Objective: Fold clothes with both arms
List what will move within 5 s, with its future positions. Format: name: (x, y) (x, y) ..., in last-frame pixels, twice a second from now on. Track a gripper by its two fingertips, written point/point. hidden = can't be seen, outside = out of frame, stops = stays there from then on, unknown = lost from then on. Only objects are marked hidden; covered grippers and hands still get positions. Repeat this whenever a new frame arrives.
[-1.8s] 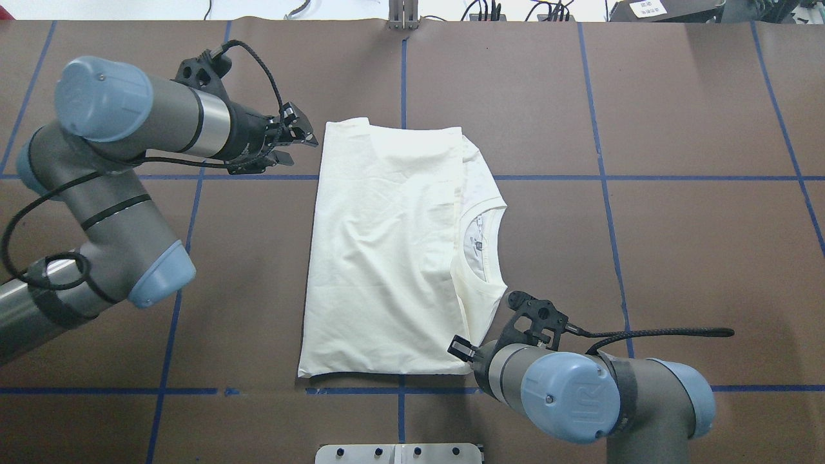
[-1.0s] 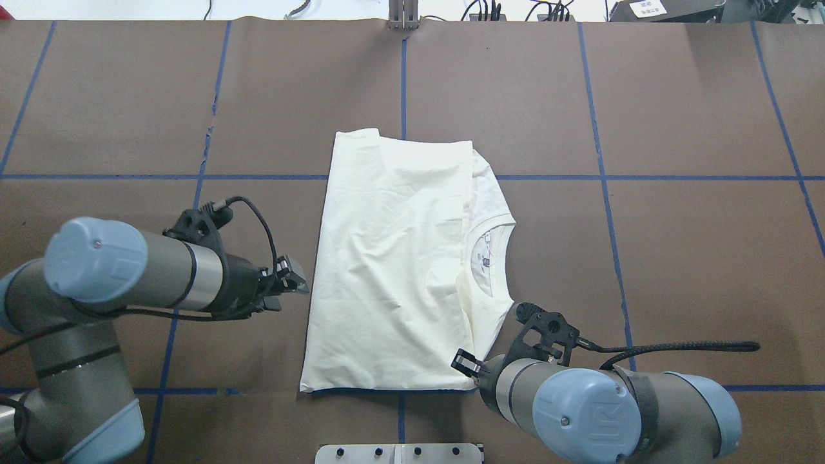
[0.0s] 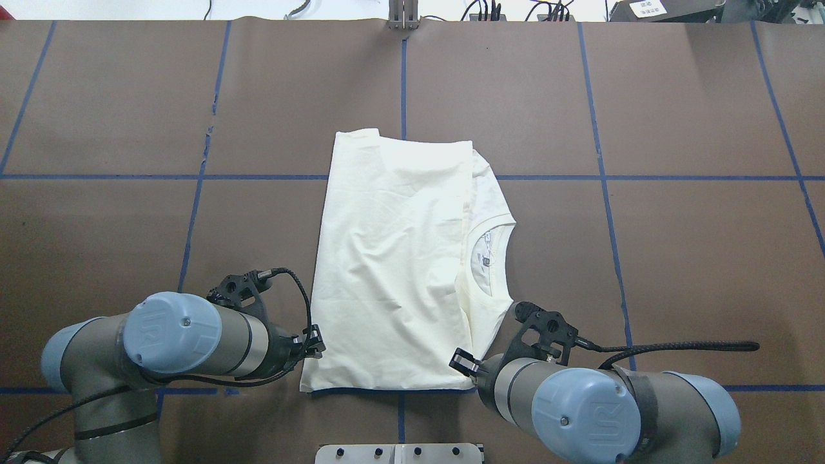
white t-shirt: (404, 263) (405, 264) (405, 264) (406, 264) (405, 257) (403, 250) (403, 243) (409, 224) (411, 213) stops
robot's left gripper: (294, 369)/(320, 358) (297, 384)/(320, 375) (304, 382)/(312, 379) (310, 379)/(311, 379) (300, 387)/(301, 387) (310, 348)/(310, 348) (311, 218)/(311, 218) (319, 180)/(320, 180) (331, 166)/(332, 166) (320, 146)/(332, 141) (294, 174)/(295, 174)
robot's right gripper: (472, 370)/(473, 371) (470, 371)/(471, 372) (470, 371)/(471, 372) (470, 371)/(471, 372) (468, 385)/(469, 386) (465, 337)/(466, 338) (470, 217)/(471, 218) (469, 173)/(469, 174) (470, 170)/(471, 170) (463, 167)/(464, 167) (461, 165)/(462, 166)

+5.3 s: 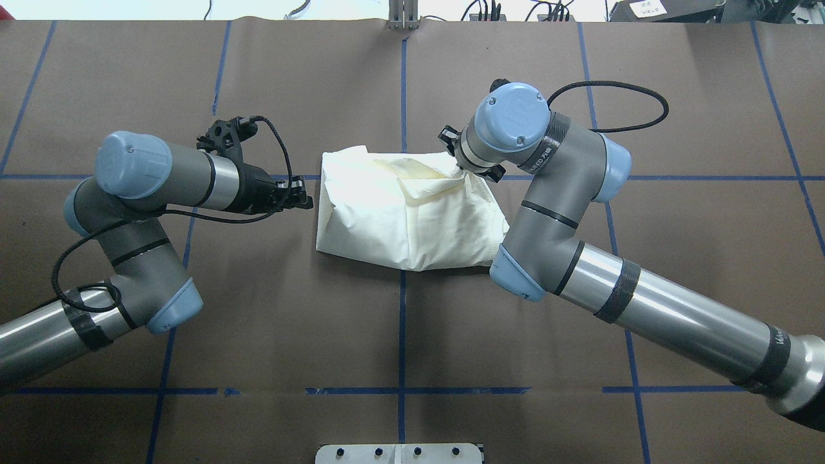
robot's left gripper: (309, 201)/(310, 201) (325, 217)/(325, 217) (334, 247)/(335, 247) (326, 284)/(326, 284) (361, 229)/(361, 229) (352, 236)/(352, 236) (335, 243)/(335, 242) (317, 238)/(317, 238) (295, 217)/(295, 217) (281, 191)/(282, 191) (280, 188)/(280, 188)
robot's right gripper: (461, 163)/(462, 163) (460, 160)/(460, 161) (460, 160)/(460, 161) (462, 161)/(463, 162) (463, 161)/(464, 162) (463, 161)/(464, 162) (468, 164)/(469, 164) (468, 148)/(482, 157) (434, 157)/(473, 182) (427, 198)/(451, 212) (434, 179)/(434, 179)

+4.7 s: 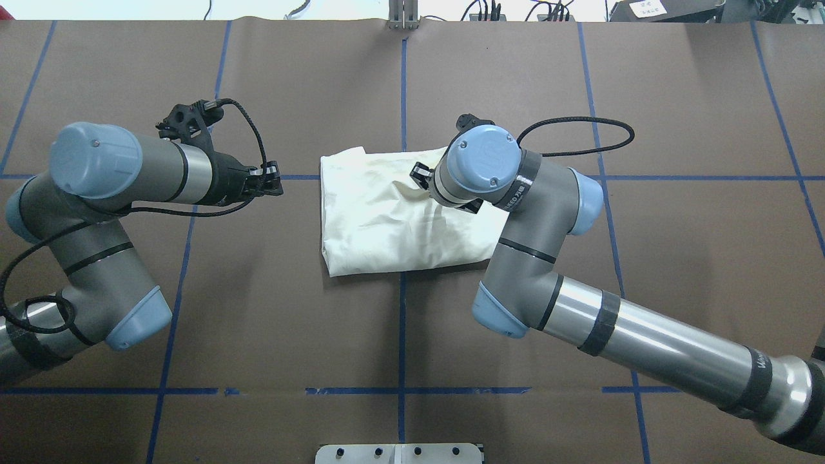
robot's left gripper: (280, 189)/(281, 189) (279, 187)/(279, 187) (288, 185)/(289, 184) (349, 163)/(350, 163) (389, 172)/(389, 172) (397, 173)/(397, 173) (396, 189)/(396, 189) (386, 168)/(387, 168) (332, 99)/(333, 99) (195, 67)/(195, 67) (9, 2)/(9, 2)
robot's right gripper: (432, 193)/(441, 198) (441, 156)/(441, 156) (481, 108)/(481, 108) (543, 103)/(543, 103) (561, 107)/(561, 107) (560, 109)/(560, 109) (559, 111)/(559, 111) (559, 112)/(559, 112) (565, 111)/(565, 111) (646, 80)/(646, 80) (788, 30)/(788, 30)

